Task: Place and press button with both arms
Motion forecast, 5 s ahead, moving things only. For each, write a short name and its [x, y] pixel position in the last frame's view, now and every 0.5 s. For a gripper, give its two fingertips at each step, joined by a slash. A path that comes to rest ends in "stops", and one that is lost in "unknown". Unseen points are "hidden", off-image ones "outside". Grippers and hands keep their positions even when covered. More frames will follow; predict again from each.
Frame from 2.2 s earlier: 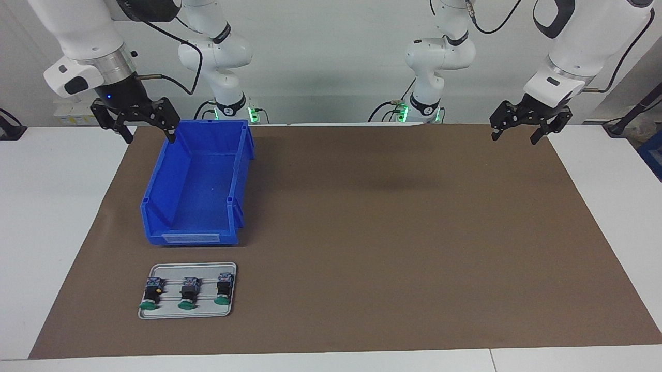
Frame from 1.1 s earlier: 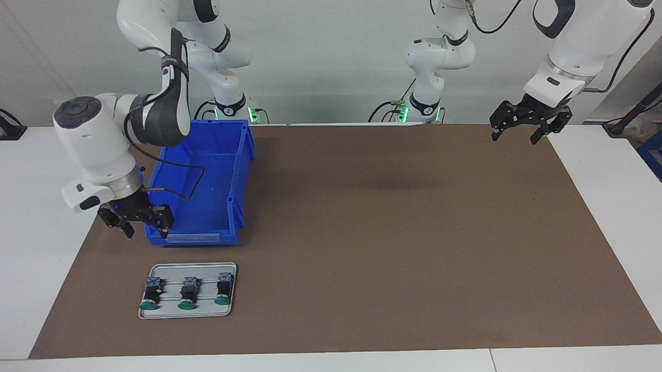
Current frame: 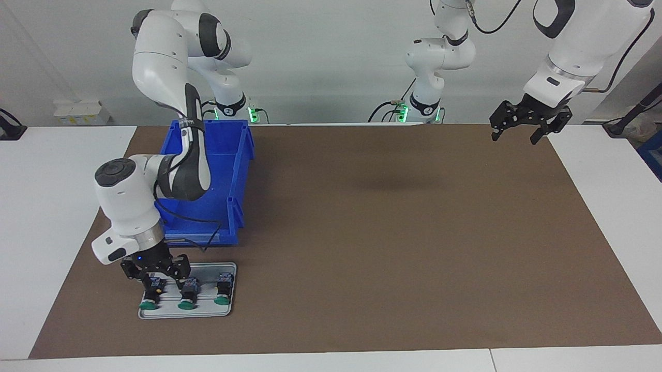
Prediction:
green push button: [189, 292] [189, 292] [189, 292] [189, 292] [185, 293] [185, 278] [192, 260] [251, 243] [308, 235] [324, 234] [341, 234]
robot's right gripper: [161, 290]/[191, 290] [173, 295]/[201, 294] [180, 291]/[204, 290] [184, 289]/[201, 288] [182, 289]/[196, 288] [168, 272]/[182, 273] [195, 248]/[208, 254] [259, 232]/[268, 242] [314, 229]/[320, 239] [349, 234]/[353, 245] [365, 225]/[367, 235]

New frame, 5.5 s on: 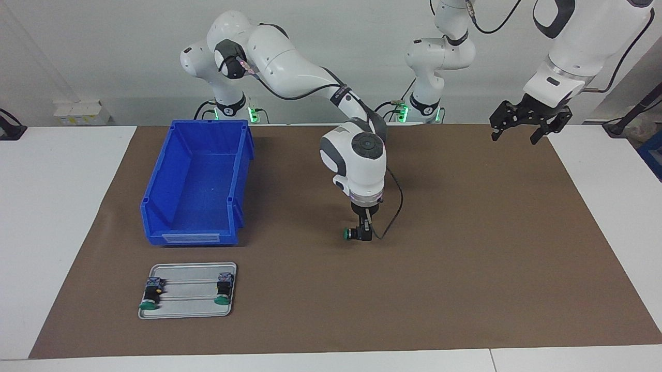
robot's left gripper: [497, 137]/[533, 140] [493, 137]/[530, 141] [480, 136]/[518, 150] [458, 140]/[483, 165] [415, 159]/[426, 184] [383, 186]/[393, 211] [358, 204]/[368, 228] [346, 211]/[355, 235] [343, 218]/[353, 241] [345, 226]/[353, 243] [348, 233]/[352, 241]
robot's right gripper: [364, 220]/[365, 239] [342, 215]/[344, 239] [272, 168]/[278, 192] [196, 139]/[215, 155] [174, 135]/[201, 144] [179, 136]/[208, 138] [162, 134]/[194, 137] [158, 131]/[194, 134] stops

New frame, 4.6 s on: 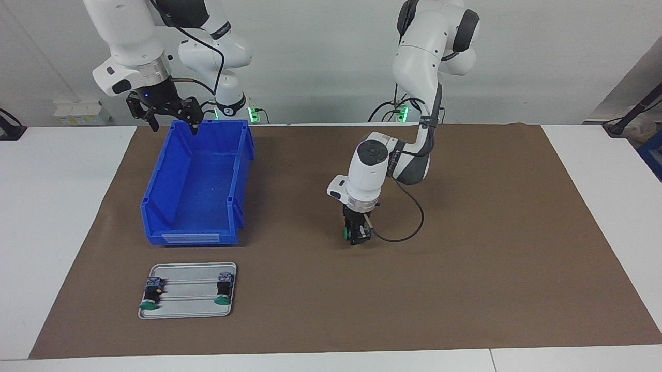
green push button: [357, 234] [356, 235] [379, 222] [398, 215] [417, 208] [417, 205] [402, 207] [387, 208] [381, 206] [378, 205] [375, 205]
robot's left gripper: [347, 229]/[353, 243] [348, 233]/[352, 241] [370, 221]/[376, 230] [411, 211]/[418, 220] [421, 206]/[427, 216] [410, 201]/[417, 209] [397, 202]/[404, 210] [380, 207]/[388, 214] [376, 205]/[383, 212] [374, 202]/[384, 212] [372, 196]/[388, 213]

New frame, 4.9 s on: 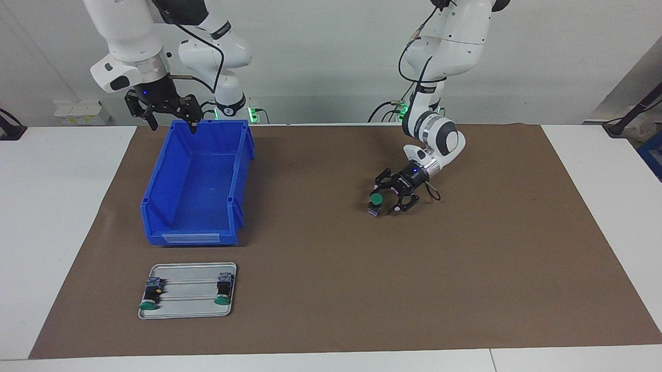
robot's left gripper: [372, 197]/[388, 213] [371, 192]/[385, 208] [393, 191]/[406, 208] [412, 189]/[424, 207] [419, 186]/[433, 205] [416, 182]/[433, 200] [417, 180]/[436, 199] [421, 178]/[442, 195] [402, 173]/[426, 184] [387, 180]/[388, 180] [380, 188]/[380, 188]

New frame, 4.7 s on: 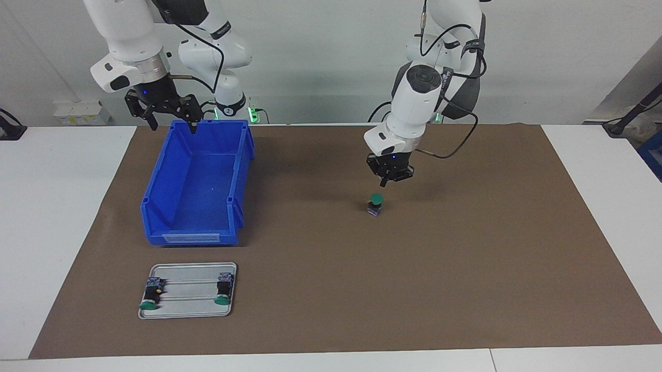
robot's left gripper: [383, 184]/[383, 184] [377, 193]/[377, 193] [374, 197]/[375, 198] [378, 197]/[380, 197] [405, 184]/[431, 189] [447, 185]/[478, 189] [493, 154]/[529, 158] [501, 136]/[538, 139] [496, 132]/[533, 136] stops
robot's right gripper: [157, 128]/[193, 131] [157, 128]/[193, 131] [157, 128]/[193, 131] [157, 128]/[193, 131] [157, 128]/[193, 131] [153, 128]/[189, 131] [167, 132]/[202, 134] [255, 152]/[287, 154] [330, 191]/[358, 196] [358, 207]/[383, 209] [366, 207]/[390, 210]

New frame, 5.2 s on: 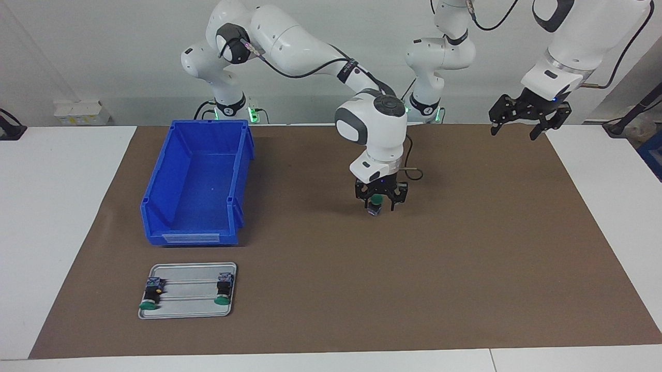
green push button: [375, 205] [375, 205] [375, 205] [375, 205] [375, 205] [375, 205] [375, 205] [374, 205] [374, 205] [320, 206] [259, 208]
robot's right gripper: [367, 207]/[392, 209] [367, 204]/[390, 206] [368, 206]/[388, 208] [365, 206]/[385, 210] [367, 204]/[386, 209] [368, 203]/[385, 210] [368, 203]/[384, 211] [369, 205]/[382, 211] [370, 205]/[381, 211] [346, 210]/[357, 217] [264, 203]/[278, 209]

